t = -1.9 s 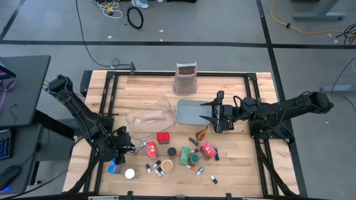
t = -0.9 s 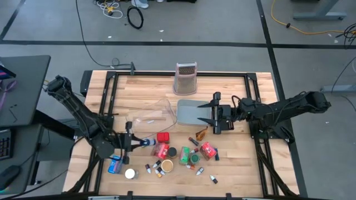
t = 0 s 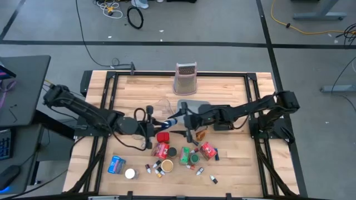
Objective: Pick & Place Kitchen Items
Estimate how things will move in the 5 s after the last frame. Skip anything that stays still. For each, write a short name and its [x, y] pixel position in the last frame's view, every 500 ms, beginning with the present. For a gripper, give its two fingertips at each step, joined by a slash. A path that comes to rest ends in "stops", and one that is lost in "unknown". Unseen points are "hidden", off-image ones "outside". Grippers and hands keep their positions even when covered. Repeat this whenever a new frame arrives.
blue bottle with white cap: [168, 123] [171, 122] [174, 121] [188, 114] [209, 110] [217, 113] [218, 115] [219, 118] [219, 120] hidden hidden
robot's left gripper: [169, 125]/[169, 127] [174, 123]/[174, 125] [174, 122]/[174, 125] [173, 111]/[174, 119] [172, 117]/[173, 125] stops
robot's right gripper: [170, 132]/[168, 119] [169, 129]/[168, 120] [169, 125]/[169, 118] [180, 113]/[182, 107] [209, 107]/[212, 103] [214, 111]/[217, 107] [214, 113]/[217, 109] [214, 114]/[217, 109] [215, 114]/[216, 112] [213, 117]/[214, 114] [204, 137]/[203, 128]

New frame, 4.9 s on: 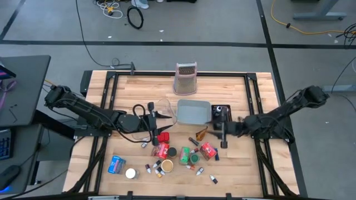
robot's left gripper: [172, 117]/[173, 125] [174, 132]/[173, 139] [174, 140]/[173, 147] [174, 142]/[172, 149] [174, 137]/[173, 147] stops
robot's right gripper: [204, 132]/[204, 124] [205, 141]/[203, 132] [204, 141]/[202, 132] [198, 146]/[196, 136] [189, 159]/[185, 144] [183, 161]/[181, 146] [184, 162]/[182, 148] [184, 161]/[182, 147] [184, 162]/[182, 148] [185, 161]/[183, 147] [187, 159]/[184, 145]

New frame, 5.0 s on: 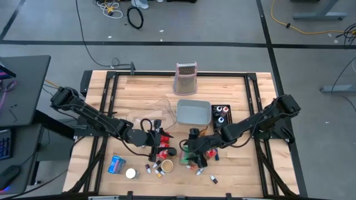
green box: [185, 156] [186, 159] [182, 157] [181, 157] [182, 155] [182, 153] [184, 139] [189, 111] [186, 104] [181, 105] [180, 105]
red box with colorful print: [160, 151] [160, 151] [160, 151] [160, 151] [160, 150] [159, 150] [153, 150] [141, 151] [138, 152] stops
spice jar with black lid: [172, 153] [172, 153] [172, 153] [172, 153] [172, 152] [170, 150] [169, 148] [167, 146] stops
robot's right gripper: [187, 159]/[184, 145] [192, 167]/[183, 156] [194, 164]/[183, 156] [188, 165]/[177, 156] [187, 161]/[177, 152] [185, 159]/[180, 154] [185, 141]/[183, 136] [192, 106]/[193, 101] [188, 108]/[188, 103] [182, 105]/[182, 101] [181, 104]/[181, 97]

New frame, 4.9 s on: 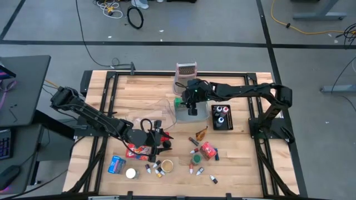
robot's left gripper: [173, 139]/[172, 149] [173, 139]/[172, 149] [174, 138]/[172, 148] [156, 137]/[159, 145] [120, 151]/[127, 156] [111, 164]/[119, 168] [109, 164]/[118, 168] [110, 161]/[118, 165] [110, 161]/[118, 165] [111, 161]/[119, 165] [112, 167]/[119, 172]
robot's right gripper: [181, 104]/[181, 98] [181, 105]/[181, 96] [182, 110]/[181, 101] [182, 125]/[180, 116] [183, 127]/[181, 117] stops

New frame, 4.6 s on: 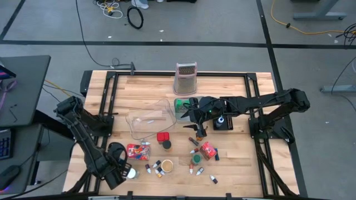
blue box: hidden hidden hidden [130, 151] [162, 134] [173, 128] [175, 126] [176, 125] [177, 123] [178, 120] [186, 111]
robot's left gripper: [110, 161]/[118, 165] [110, 168]/[118, 173] [114, 170]/[116, 171] [123, 152]/[125, 154] [152, 132]/[153, 135] [162, 125]/[162, 129] [163, 125]/[164, 128] [167, 125]/[168, 128] [167, 124]/[167, 127] [169, 121]/[170, 128] [161, 110]/[164, 118]
robot's right gripper: [184, 127]/[182, 118] [184, 127]/[182, 118] [182, 126]/[180, 117] [176, 133]/[172, 123] [170, 137]/[166, 126] [167, 133]/[165, 121] [166, 131]/[164, 117] [166, 129]/[164, 117] [167, 126]/[166, 120] [172, 126]/[171, 121] [184, 113]/[185, 108]

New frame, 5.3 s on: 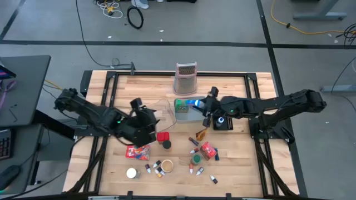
blue box: [194, 104] [195, 101] [195, 97] [195, 97] [193, 96] [197, 103] stops
robot's left gripper: [156, 111]/[160, 119] [154, 105]/[159, 113] [154, 105]/[159, 114] [155, 106]/[159, 114] [155, 107]/[159, 115] [155, 108]/[159, 117] [155, 109]/[159, 117] [155, 109]/[159, 117] [156, 111]/[160, 119] [162, 118]/[166, 126] [164, 117]/[167, 125]
robot's right gripper: [193, 106]/[194, 101] [195, 98]/[196, 94] [194, 96]/[195, 92] [194, 97]/[196, 91] [192, 96]/[193, 91] [190, 96]/[192, 90] [191, 97]/[192, 91] [193, 121]/[192, 114] [201, 142]/[200, 136] [213, 146]/[214, 139] [210, 148]/[212, 141]

